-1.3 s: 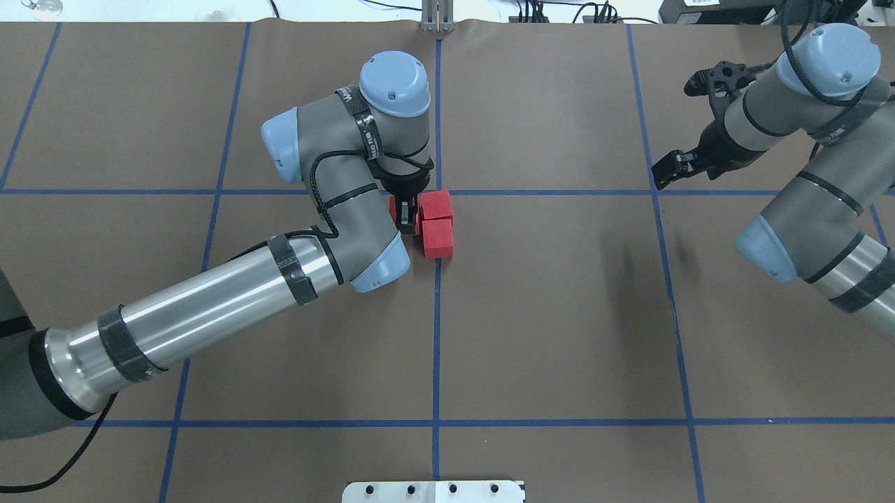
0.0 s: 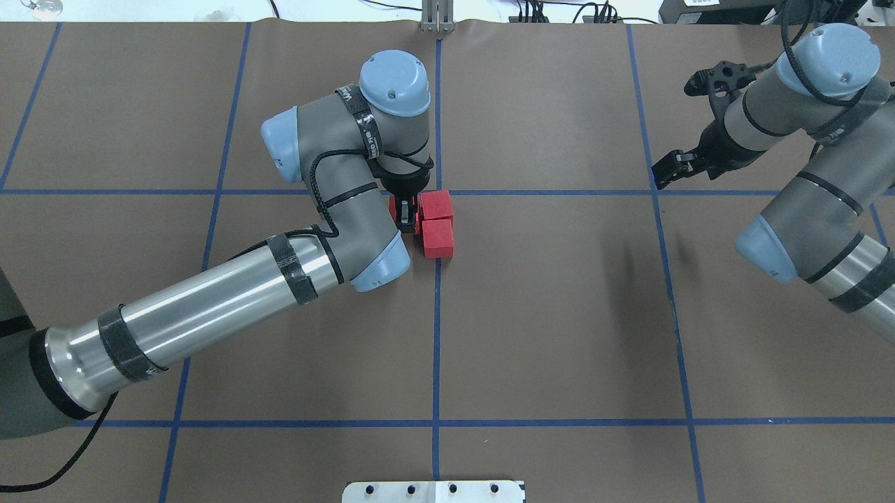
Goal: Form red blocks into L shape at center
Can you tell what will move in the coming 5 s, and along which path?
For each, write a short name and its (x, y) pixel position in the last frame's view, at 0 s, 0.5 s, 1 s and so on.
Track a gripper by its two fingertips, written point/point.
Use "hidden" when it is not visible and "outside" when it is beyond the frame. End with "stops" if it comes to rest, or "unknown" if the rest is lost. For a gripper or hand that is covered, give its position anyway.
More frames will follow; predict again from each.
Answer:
robot's left gripper: (408, 228)/(409, 202) (407, 224)/(409, 197) (407, 224)/(409, 194) (400, 218)/(403, 174) (378, 201)/(393, 157) (276, 170)/(318, 135) (91, 144)/(154, 134) outside outside outside outside
robot's right gripper: (659, 184)/(707, 175) (659, 185)/(707, 175) (660, 185)/(708, 175) (659, 185)/(707, 175) (659, 176)/(708, 166) (702, 156)/(754, 147) (815, 128)/(868, 123) outside outside outside outside

